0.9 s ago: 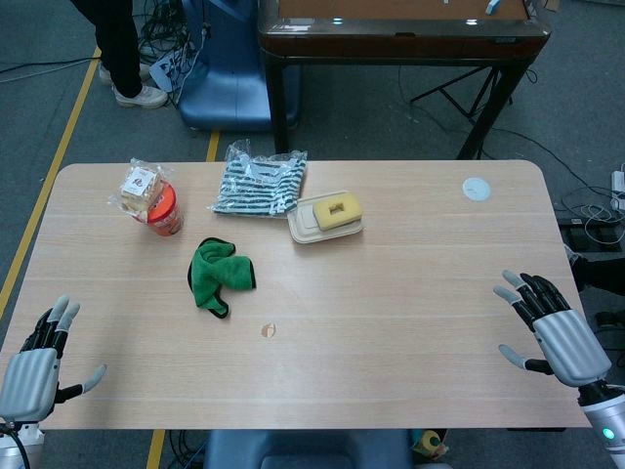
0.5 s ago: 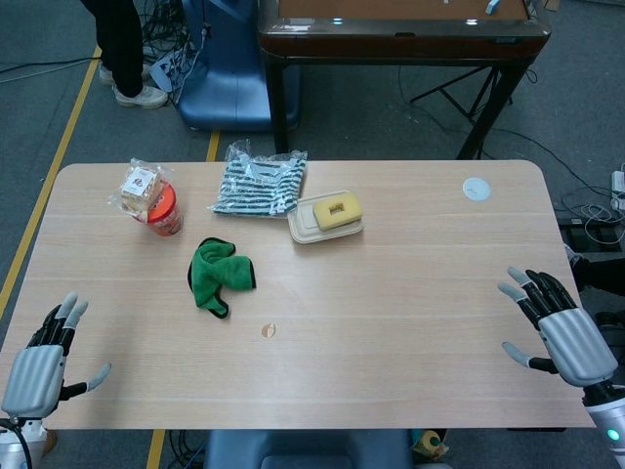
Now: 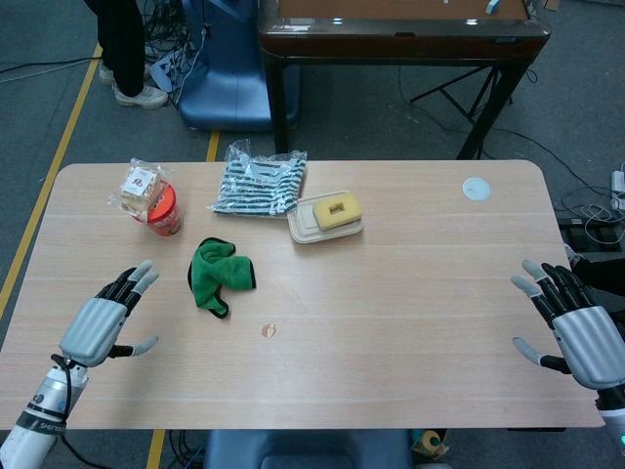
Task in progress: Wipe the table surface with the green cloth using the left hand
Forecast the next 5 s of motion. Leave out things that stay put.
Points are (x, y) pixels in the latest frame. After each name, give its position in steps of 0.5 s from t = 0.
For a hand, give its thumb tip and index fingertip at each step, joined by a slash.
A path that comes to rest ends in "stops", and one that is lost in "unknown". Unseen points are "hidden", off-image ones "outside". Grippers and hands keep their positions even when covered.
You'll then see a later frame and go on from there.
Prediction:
green cloth with black trim: (220, 275) (220, 275) (220, 275) (220, 275) (222, 282) (236, 307) (257, 337) (266, 347) (245, 314) (244, 309) (264, 343)
left robot hand: (157, 338)/(158, 274) (187, 309)/(198, 252) (199, 293)/(212, 242) (206, 285)/(214, 246) (212, 289)/(219, 264) (230, 322)/(239, 300) (253, 356)/(268, 336) (260, 362)/(275, 343) (232, 319)/(245, 301) (235, 323)/(249, 304) (258, 364)/(272, 345)
right robot hand: (514, 339)/(512, 278) (518, 339)/(517, 278) (522, 338)/(523, 277) (524, 337)/(525, 276) (523, 337)/(524, 276) (522, 339)/(523, 277) (523, 340)/(524, 278) stops

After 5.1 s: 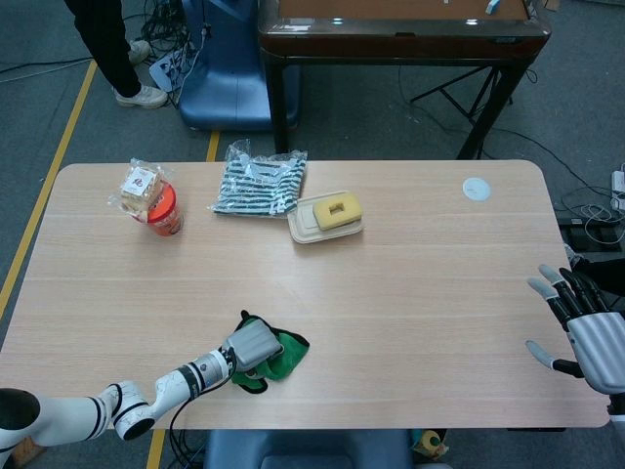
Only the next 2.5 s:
green cloth with black trim: (269, 352) (264, 341) (244, 287) (231, 261) stops
left robot hand: (263, 373)/(277, 355) (258, 343)/(272, 325) (237, 291)/(246, 271) (225, 270)/(229, 233) (203, 285)/(206, 227) (173, 301)/(171, 241)
right robot hand: (526, 342)/(528, 279) (527, 344)/(529, 281) (526, 344)/(528, 282) (523, 344)/(524, 282) (519, 343)/(518, 282) (516, 344)/(514, 282)

